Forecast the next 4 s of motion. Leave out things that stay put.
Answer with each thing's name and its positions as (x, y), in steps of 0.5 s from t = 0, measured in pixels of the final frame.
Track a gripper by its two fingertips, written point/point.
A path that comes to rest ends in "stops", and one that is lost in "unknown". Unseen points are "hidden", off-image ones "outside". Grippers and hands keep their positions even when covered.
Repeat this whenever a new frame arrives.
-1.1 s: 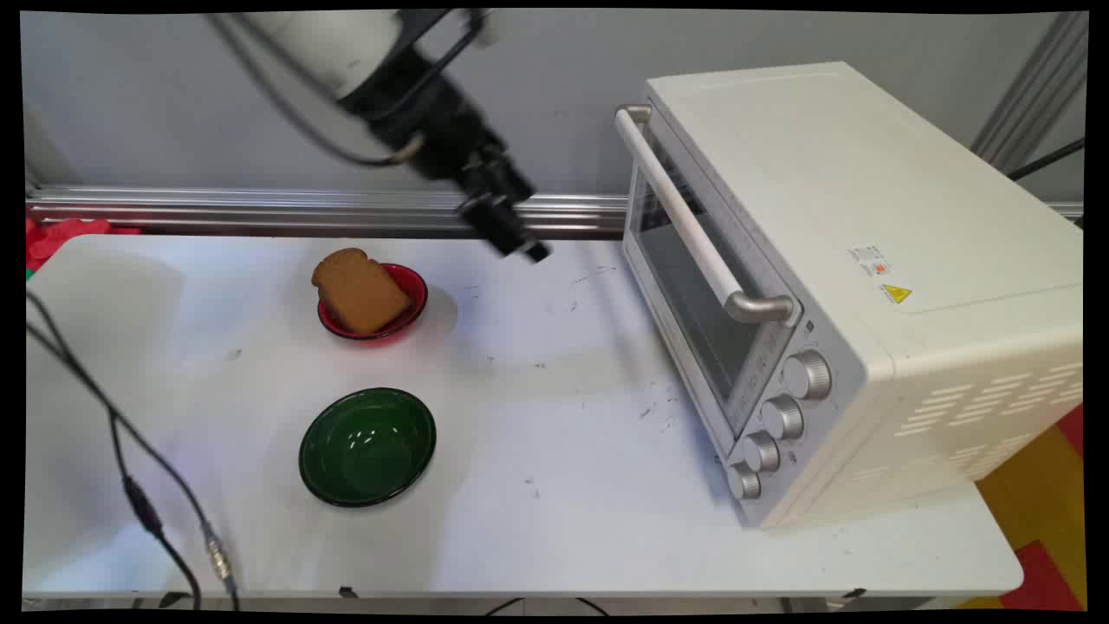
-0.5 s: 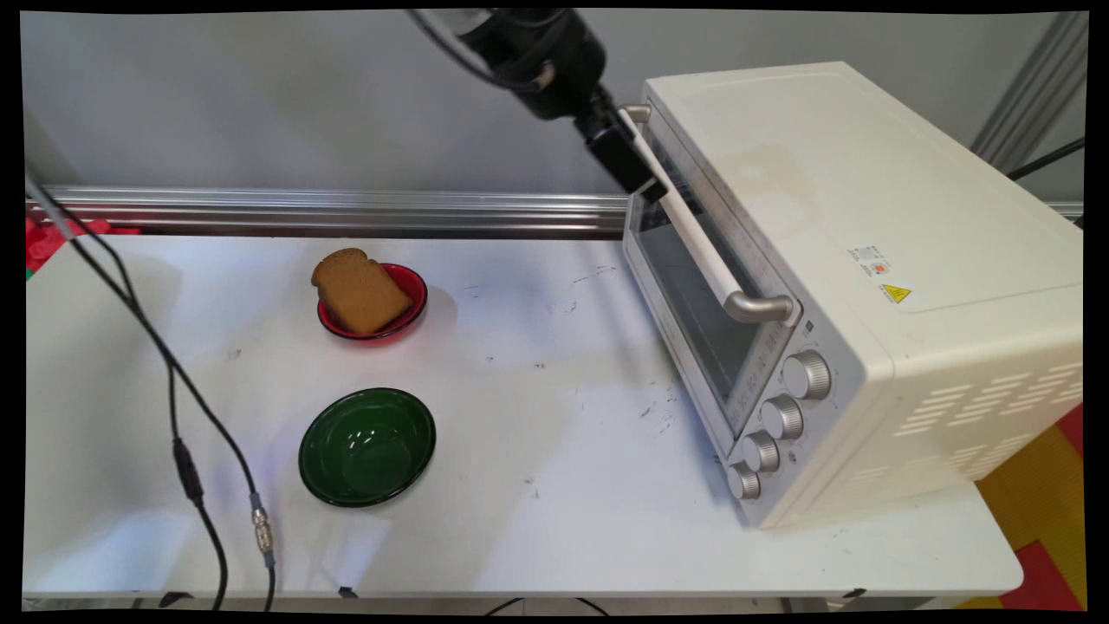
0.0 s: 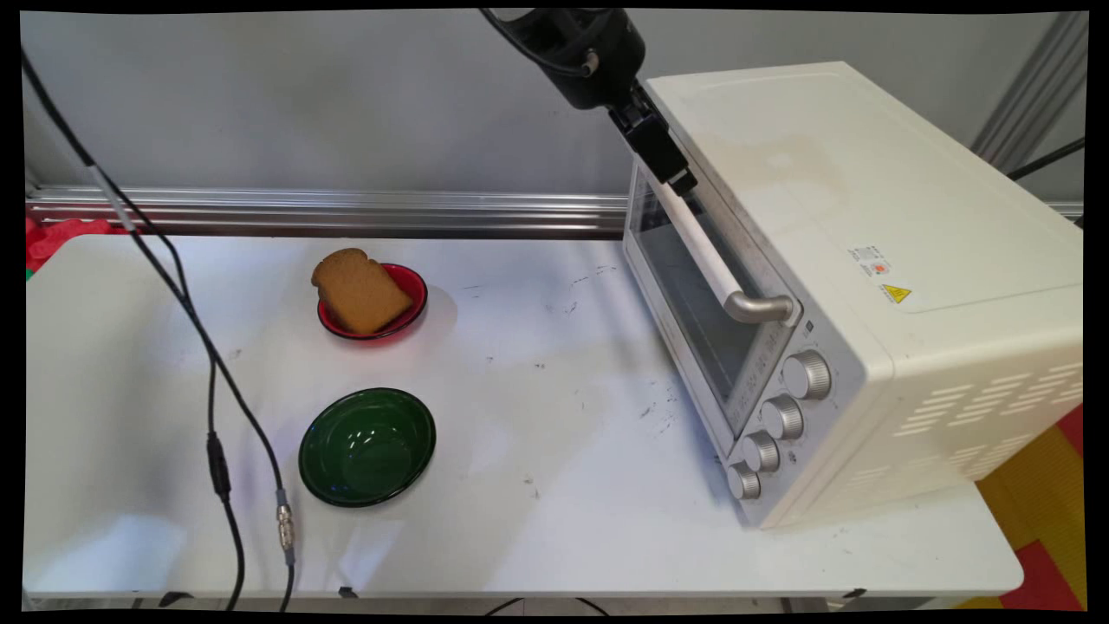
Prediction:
glass oven door: (700, 274) (700, 274) (700, 274) (700, 274) (696, 274) (672, 278) (638, 291) (611, 307) (598, 317)
black robot gripper: (686, 192)/(690, 184) (689, 179)/(688, 171) (693, 180)/(691, 172) (694, 192)/(693, 183) (691, 205)/(689, 196) (650, 223)/(651, 215) (594, 251)/(595, 242) (552, 281)/(554, 271) (535, 298)/(537, 288)

